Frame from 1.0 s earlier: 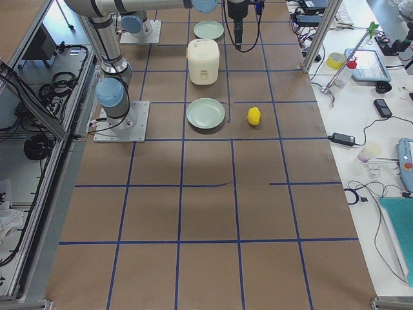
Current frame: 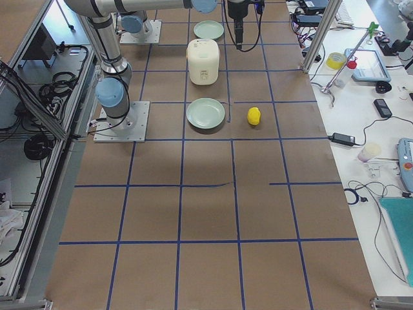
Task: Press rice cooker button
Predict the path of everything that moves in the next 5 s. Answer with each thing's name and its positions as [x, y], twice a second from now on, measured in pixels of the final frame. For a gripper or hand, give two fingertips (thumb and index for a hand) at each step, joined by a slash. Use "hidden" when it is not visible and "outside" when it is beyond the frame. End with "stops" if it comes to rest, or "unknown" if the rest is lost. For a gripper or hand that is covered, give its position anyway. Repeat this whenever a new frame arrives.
black robot gripper: [239, 50]/[239, 48] [239, 50]/[239, 48] [238, 49]/[238, 48] [238, 49]/[238, 48] [228, 49]/[228, 48] [218, 49]/[218, 48] [210, 50]/[210, 48] [207, 51]/[207, 50] [205, 53]/[205, 52] [210, 53]/[210, 52] [223, 51]/[223, 49]
human hand on the left: outside outside outside outside outside outside [63, 14]/[60, 17] [51, 36]/[49, 39] [40, 58]/[37, 62] [34, 70]/[31, 73] outside

